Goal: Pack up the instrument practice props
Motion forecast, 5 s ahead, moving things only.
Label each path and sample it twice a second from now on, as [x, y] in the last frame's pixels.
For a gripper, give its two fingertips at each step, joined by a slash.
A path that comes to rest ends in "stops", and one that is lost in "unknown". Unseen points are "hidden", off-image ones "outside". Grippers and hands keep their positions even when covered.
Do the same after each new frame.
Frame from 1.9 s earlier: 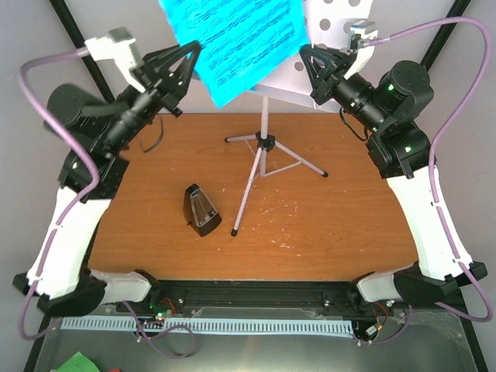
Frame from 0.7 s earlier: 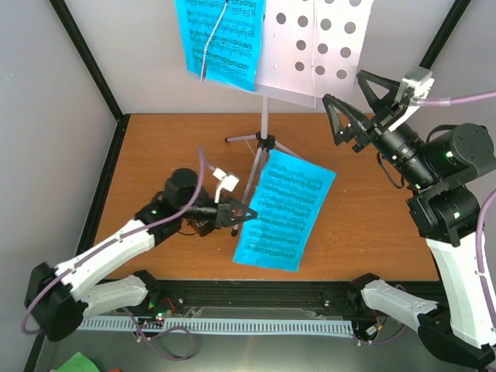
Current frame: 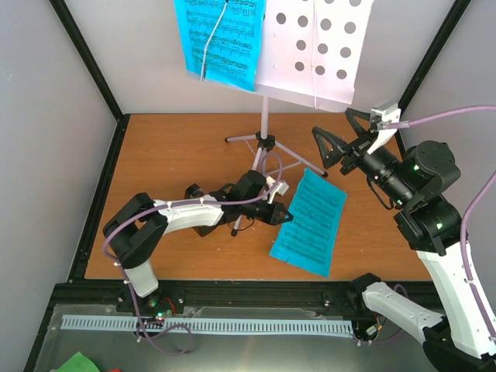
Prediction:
blue sheet music page: [220, 37] [220, 37] [220, 37] [220, 37] [219, 38] [215, 41] [204, 41] [221, 39] [227, 39] stops
white tripod music stand: [271, 93] [271, 93] [271, 93] [271, 93] [270, 94] [267, 96] [255, 90] [262, 84] [266, 83] stops
robot's left gripper: [292, 219]/[292, 219] [271, 212]/[291, 220] [243, 165]/[259, 171] [253, 124]/[263, 134] [269, 116]/[272, 125] [269, 120]/[271, 125] [250, 118]/[254, 121] [264, 108]/[270, 110] [243, 117]/[270, 123] [195, 140]/[216, 145] [175, 100]/[184, 108]
robot's right gripper: [314, 128]/[347, 111] [311, 134]/[343, 118] [307, 162]/[335, 151] [321, 173]/[349, 164] [325, 178]/[354, 171] [327, 179]/[356, 172] [324, 181]/[353, 174] [325, 181]/[354, 175] [318, 177]/[346, 170] [285, 130]/[302, 123] [236, 102]/[249, 96]

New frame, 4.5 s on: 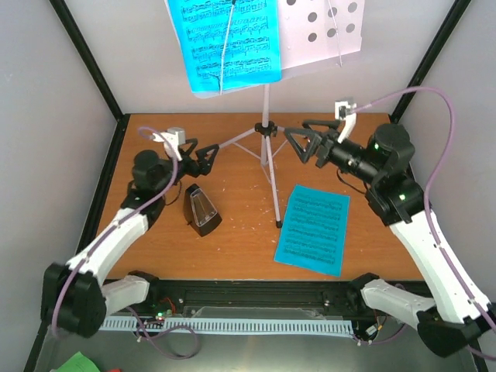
robot's left gripper: [196, 140]/[217, 146] [175, 101]/[184, 108] [180, 82]/[190, 90] [187, 80]/[197, 86] [192, 81]/[199, 85] [192, 81]/[199, 86] [189, 80]/[200, 87] [188, 78]/[200, 86] [190, 66]/[198, 72] [196, 58]/[202, 63] [201, 61]/[201, 62]
robot's right gripper: [285, 131]/[303, 123] [237, 103]/[250, 96] [222, 89]/[234, 85] [223, 88]/[234, 85] [223, 88]/[234, 84] [223, 87]/[234, 83] [223, 86]/[235, 82] [223, 85]/[234, 82] [218, 86]/[231, 83] [215, 64]/[229, 61] [215, 50]/[230, 49]

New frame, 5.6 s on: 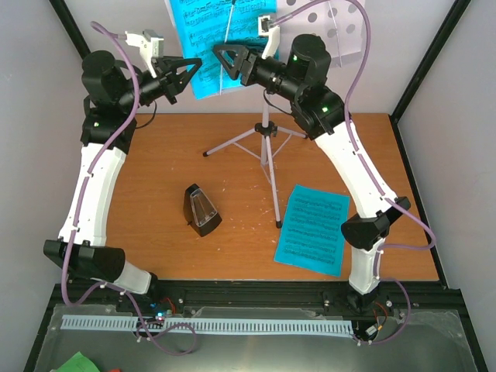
blue sheet music page: [227, 41] [225, 42] [207, 41] [117, 30] [97, 55] [137, 107] [202, 147] [268, 186] [324, 202] [342, 216] [329, 233]
robot's left gripper: [200, 61]/[200, 61] [200, 63]/[200, 63] [192, 63]/[192, 63] [115, 55]/[115, 55] [91, 85]/[91, 85] [133, 144]/[133, 144] [185, 151]/[185, 151] [264, 191]/[264, 191] [318, 199]/[318, 199] [314, 226]/[314, 226] [296, 220]/[311, 230]
robot's right gripper: [215, 49]/[227, 48] [218, 37]/[222, 37] [217, 37]/[217, 37] [219, 36]/[219, 36] [217, 38]/[222, 35] [232, 80]/[254, 65] [304, 123]/[340, 116] [347, 147]/[382, 155] [384, 147]/[419, 164] [402, 153]/[438, 173] [392, 155]/[428, 172]

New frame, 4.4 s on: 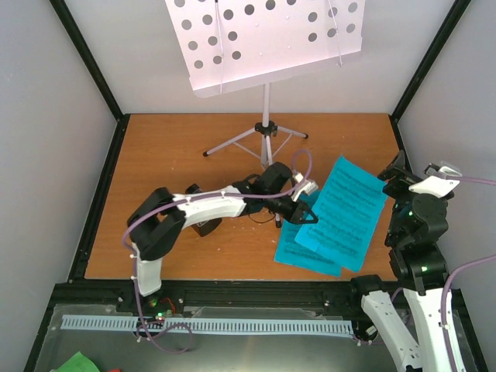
blue sheet music page: [344, 214] [329, 233] [329, 233] [329, 233] [329, 233] [329, 233] [327, 239] stops
white tripod music stand: [266, 83] [266, 83] [266, 83] [266, 83] [266, 83] [258, 93] [277, 104] stops
robot's left gripper: [317, 221]/[317, 221] [297, 224]/[310, 233] [257, 187]/[280, 190] [261, 169]/[287, 168] [269, 166]/[279, 167] [259, 178]/[263, 178] [254, 190]/[263, 197] [251, 185]/[261, 193] [256, 187]/[259, 189] stops
robot's right gripper: [402, 152]/[438, 172] [394, 155]/[430, 173] [378, 155]/[411, 168] [342, 158]/[367, 169] [343, 161]/[368, 172] [336, 163]/[360, 174] [291, 171]/[305, 173] [271, 167]/[278, 167] [274, 165]/[279, 165] [277, 164]/[278, 163] [275, 167]/[285, 162]

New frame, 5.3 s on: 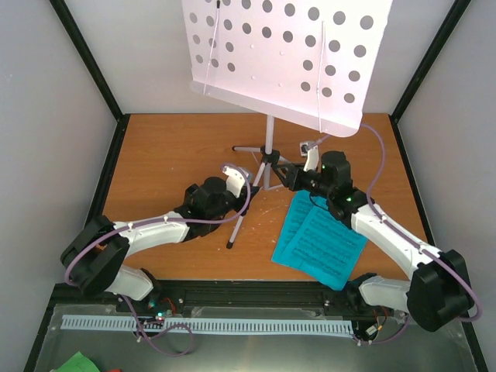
robot's right gripper: [274, 168]/[280, 167] [270, 166]/[274, 166] [271, 168]/[272, 167] [268, 164]/[270, 161] [275, 177]/[302, 163] [271, 169]/[288, 176] [262, 163]/[273, 175] [265, 165]/[268, 170] [266, 159]/[271, 169] [270, 163]/[272, 168] [270, 165]/[271, 166]

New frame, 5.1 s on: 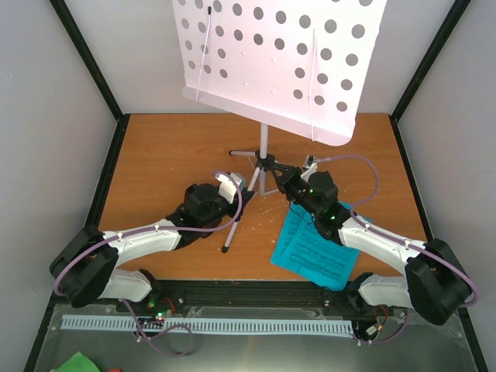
robot's right gripper: [270, 165]/[271, 166] [267, 165]/[269, 165] [260, 165]/[262, 163] [264, 180]/[290, 167] [271, 164]/[279, 177] [268, 162]/[270, 174] [270, 163]/[270, 166] [269, 163]/[270, 164] [268, 166]/[269, 164] [279, 161]/[296, 142] [282, 128]/[297, 112]

